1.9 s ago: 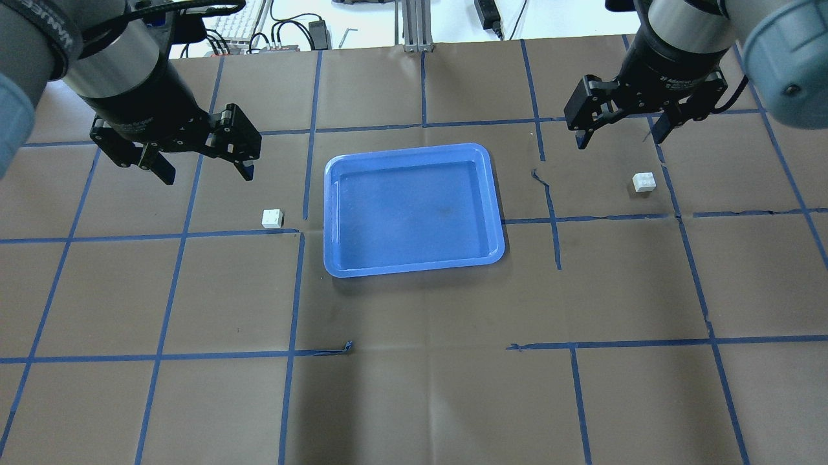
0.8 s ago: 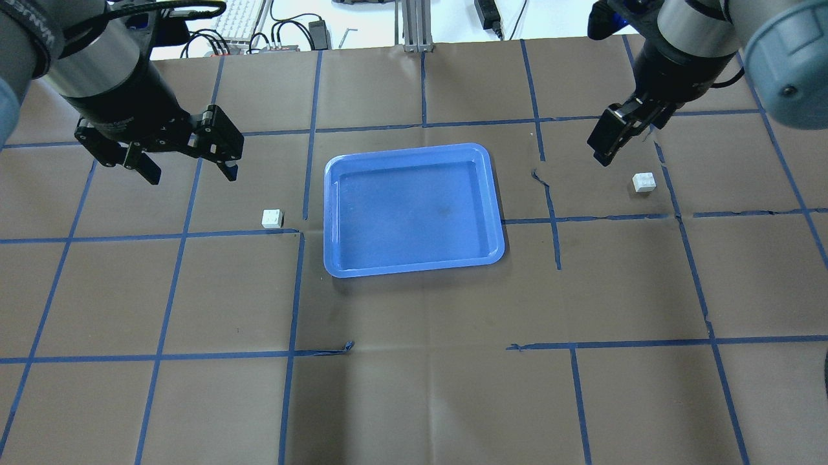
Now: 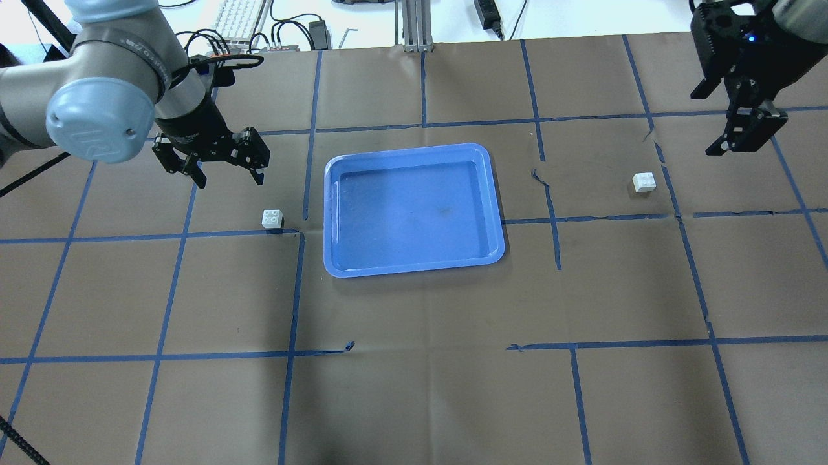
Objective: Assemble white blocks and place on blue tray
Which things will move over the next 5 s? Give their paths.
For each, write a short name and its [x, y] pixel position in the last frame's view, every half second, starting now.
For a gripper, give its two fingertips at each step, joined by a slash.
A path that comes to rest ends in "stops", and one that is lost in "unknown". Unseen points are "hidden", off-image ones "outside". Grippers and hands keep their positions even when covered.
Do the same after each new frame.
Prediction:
white block: [272, 218] [272, 218] [272, 218] [272, 218] [270, 217] [270, 205] [304, 197] [353, 201] [384, 210] [393, 214] [401, 218]
white block: [643, 182] [643, 182] [643, 182] [643, 182] [643, 182] [643, 182] [645, 180] [651, 162] [630, 151] [576, 162] [521, 174]
robot's left gripper: [205, 184]/[258, 181] [218, 211]/[265, 205] [239, 222]/[282, 217] [247, 221]/[288, 218] [258, 220]/[281, 220] [260, 208]/[275, 210] [294, 190]/[307, 199] [351, 196]/[356, 211] [382, 203]/[382, 219] [388, 210]/[388, 225] [400, 211]/[400, 226]
robot's right gripper: [710, 152]/[698, 101] [710, 154]/[694, 106] [687, 181]/[673, 139] [661, 196]/[649, 157] [656, 200]/[645, 163] [652, 197]/[643, 168] [648, 189]/[644, 174] [658, 167]/[654, 151] [631, 159]/[627, 142] [577, 174]/[573, 158] [518, 188]/[517, 172]

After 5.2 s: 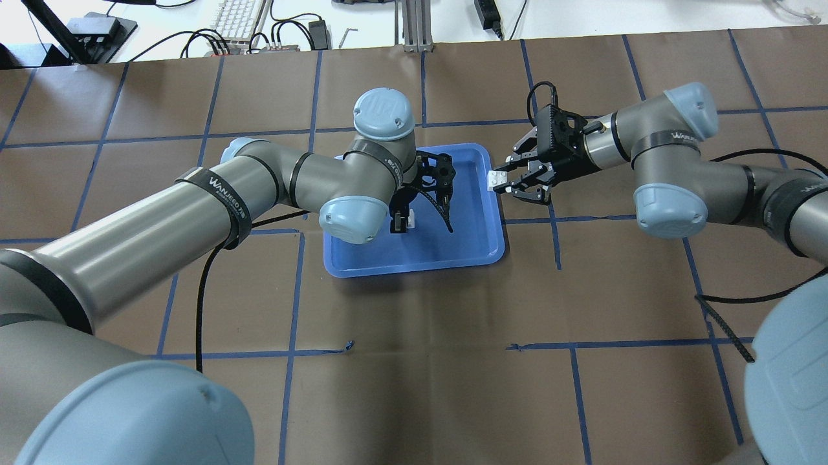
white block: [497, 180] [487, 177] [487, 178] [476, 186] [459, 198] [444, 206] [430, 213] [425, 217] stops
robot's left gripper: [402, 212]/[401, 227] [401, 216]/[403, 231] [400, 207]/[403, 232] [383, 182]/[388, 224] [338, 188]/[345, 235] [289, 191]/[301, 242] [263, 190]/[300, 231] [232, 193]/[292, 214] [217, 193]/[287, 189] [205, 180]/[274, 171] [207, 166]/[275, 157]
robot's right gripper: [498, 188]/[498, 172] [486, 185]/[488, 169] [486, 187]/[488, 170] [484, 192]/[486, 175] [459, 206]/[459, 190] [439, 218]/[439, 202] [430, 221]/[430, 205] [424, 225]/[424, 209] stops

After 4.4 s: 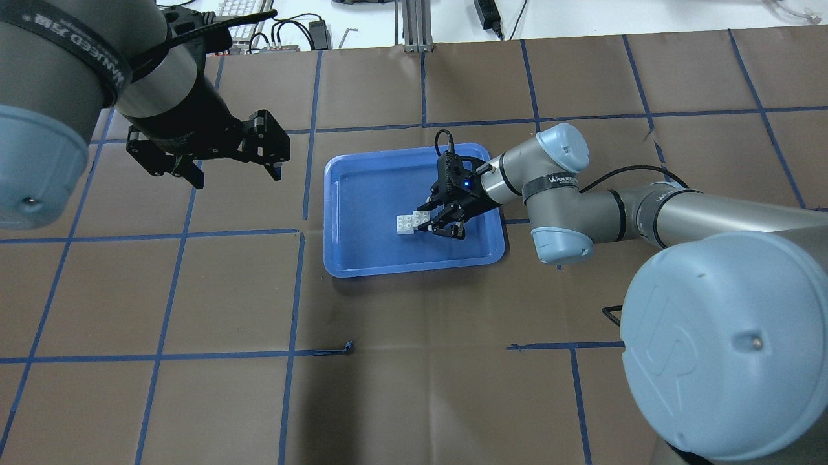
robot's left gripper: [206, 182]/[275, 174] [206, 169]/[275, 160] [209, 157]/[276, 149] [208, 143]/[276, 135] [208, 131]/[276, 123] [207, 131]/[275, 122] [207, 133]/[275, 125] stops
robot's right gripper: [421, 227]/[421, 212] [421, 228]/[421, 213] [422, 229]/[421, 214] [422, 229]/[421, 214] [422, 230]/[421, 212] [422, 232]/[421, 211] [425, 235]/[425, 198] [437, 208]/[441, 167] [465, 179]/[476, 139] [509, 158]/[536, 124] [557, 153]/[610, 134]

